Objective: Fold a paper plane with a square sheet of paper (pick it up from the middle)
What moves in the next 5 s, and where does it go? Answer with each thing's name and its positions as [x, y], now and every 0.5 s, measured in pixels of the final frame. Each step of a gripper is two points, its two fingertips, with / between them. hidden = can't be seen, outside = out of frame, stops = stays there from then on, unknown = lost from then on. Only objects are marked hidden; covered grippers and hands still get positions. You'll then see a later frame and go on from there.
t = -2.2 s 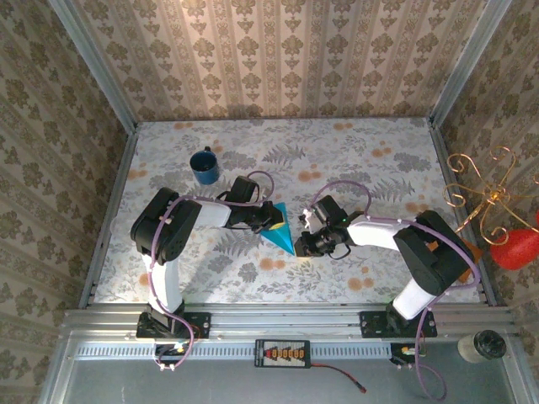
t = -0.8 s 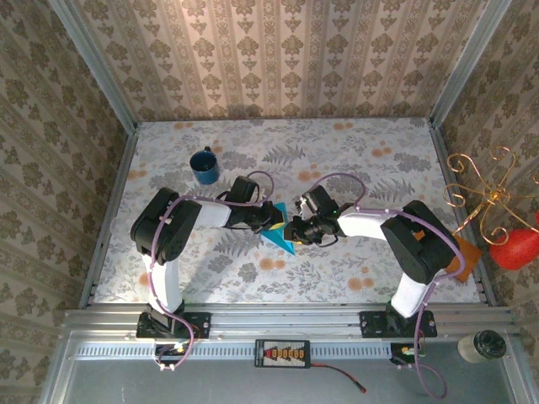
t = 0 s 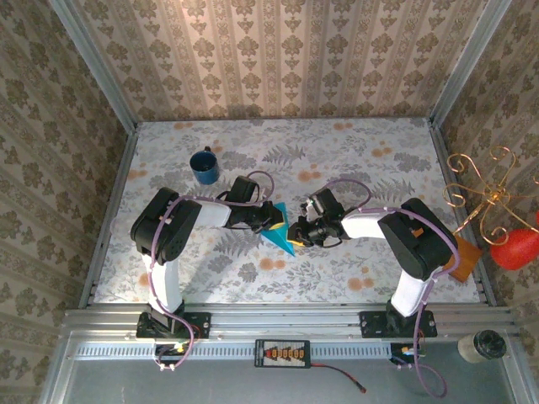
robot's right gripper: [289, 238]/[292, 239] [289, 239]/[292, 240] [289, 239]/[291, 240] [289, 239]/[291, 240] [297, 240]/[302, 243] [286, 239]/[288, 239] [287, 242]/[288, 243] [286, 243]/[288, 243] [286, 244]/[287, 244] [284, 238]/[286, 238] [284, 239]/[285, 239]

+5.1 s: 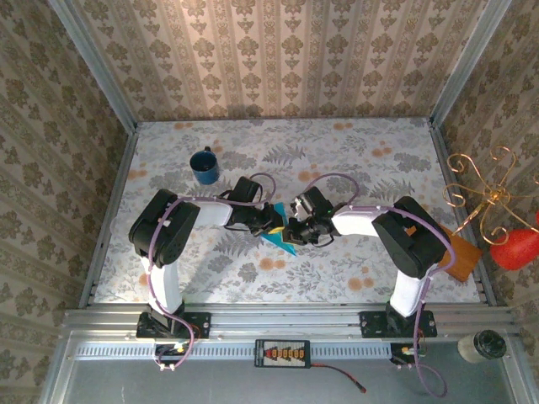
robot's right gripper: [285, 239]/[286, 240] [290, 246]/[291, 247] [293, 246]/[297, 247] [295, 249]/[298, 250] [295, 252]/[297, 252] [296, 248]/[298, 248] [287, 244]/[288, 245] [292, 253]/[293, 253] [294, 249]/[297, 249] [289, 243]/[290, 243] [290, 244]/[291, 244]

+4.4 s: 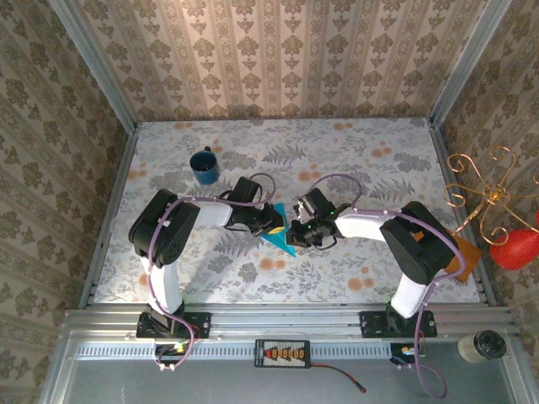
blue folded paper: [275, 226] [275, 226] [275, 226] [274, 226] [274, 226] [274, 226] [275, 226] [275, 226] [271, 203] [266, 191] [265, 188]
robot's left gripper: [282, 228]/[284, 227] [280, 224]/[282, 223] [284, 229]/[286, 229] [274, 220]/[276, 219] [253, 205]/[255, 204] [244, 199]/[252, 196] [226, 225]/[244, 215] [226, 224]/[245, 212] [239, 216]/[257, 206] [264, 201]/[273, 197] [269, 195]/[275, 193]
robot's right gripper: [288, 242]/[289, 242] [290, 244]/[291, 244] [290, 244]/[291, 244] [291, 244]/[292, 244] [291, 245]/[291, 245] [288, 240]/[294, 241] [290, 222]/[298, 224] [283, 221]/[285, 221] [279, 198]/[280, 198] [276, 182]/[276, 183] [277, 179]/[277, 179]

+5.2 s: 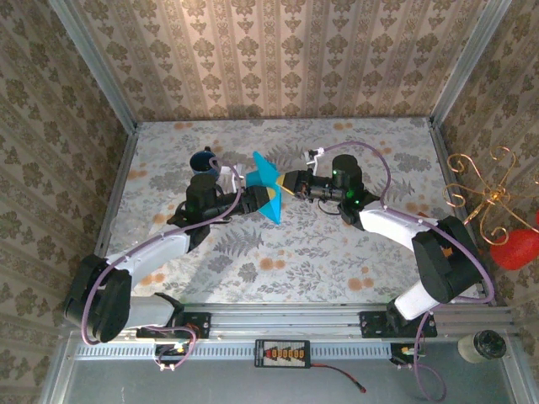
blue folded paper: [265, 187] [266, 186] [267, 185] [254, 179] [253, 180] [263, 196] [273, 211] [275, 215] stops
robot's left gripper: [270, 195]/[275, 193] [272, 195]/[274, 194] [271, 196]/[272, 195] [254, 188]/[255, 188] [255, 195]/[256, 196] [261, 209]/[262, 210] [267, 219]/[270, 222] [276, 224]/[281, 230] [274, 221]/[288, 227] [257, 220]/[272, 219] [260, 219]/[274, 215]
robot's right gripper: [278, 179]/[278, 180] [279, 180]/[280, 181] [290, 175]/[294, 180] [306, 178]/[313, 183] [324, 180]/[334, 186] [347, 186]/[357, 193] [351, 186]/[360, 194] [350, 187]/[360, 195] [349, 186]/[359, 194] [345, 188]/[357, 197] [342, 189]/[353, 197]

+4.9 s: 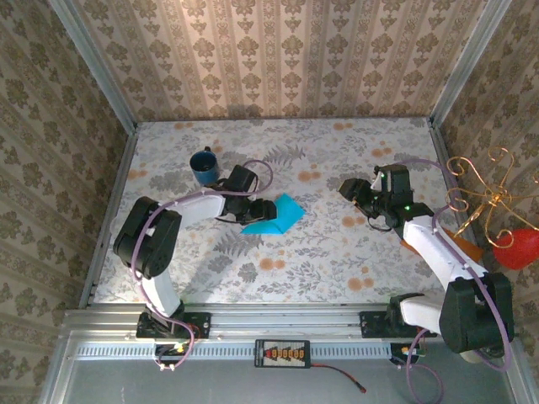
blue folded paper: [276, 216] [278, 216] [282, 225] [282, 224] [281, 224] [281, 224] [281, 223] [282, 222] [286, 218] [290, 214] [293, 210]
robot's left gripper: [259, 219]/[274, 216] [262, 221]/[273, 217] [266, 233]/[274, 228] [266, 233]/[272, 228] [266, 233]/[272, 228] [266, 233]/[272, 228] [266, 233]/[272, 226] [263, 233]/[271, 225] [253, 219]/[271, 218] [265, 225]/[282, 239] [275, 222]/[287, 240]
robot's right gripper: [343, 188]/[354, 197] [327, 204]/[336, 211] [304, 233]/[313, 239] [295, 235]/[301, 241] [292, 234]/[296, 238] [291, 234]/[294, 238] [290, 233]/[293, 237] [291, 234]/[292, 235] [296, 228]/[297, 228] [300, 222]/[300, 222] [303, 220]/[303, 220]

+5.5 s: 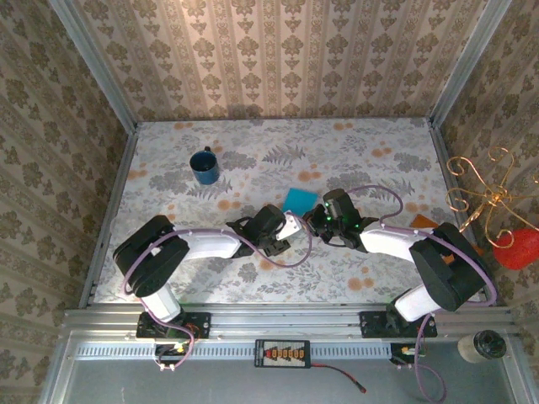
robot's left gripper: [277, 226]/[285, 241] [278, 225]/[285, 236] [281, 227]/[285, 233] [278, 227]/[281, 230] [277, 231]/[279, 233] [280, 234]/[281, 235] [284, 234]/[285, 234] [284, 236]/[285, 237] [283, 235]/[286, 236] [277, 230]/[285, 232] [274, 236]/[287, 238]
robot's right gripper: [303, 220]/[303, 220] [303, 220]/[303, 220] [303, 216]/[307, 221] [313, 213]/[320, 222] [305, 212]/[315, 221] [297, 211]/[313, 218] [289, 213]/[308, 218] stops

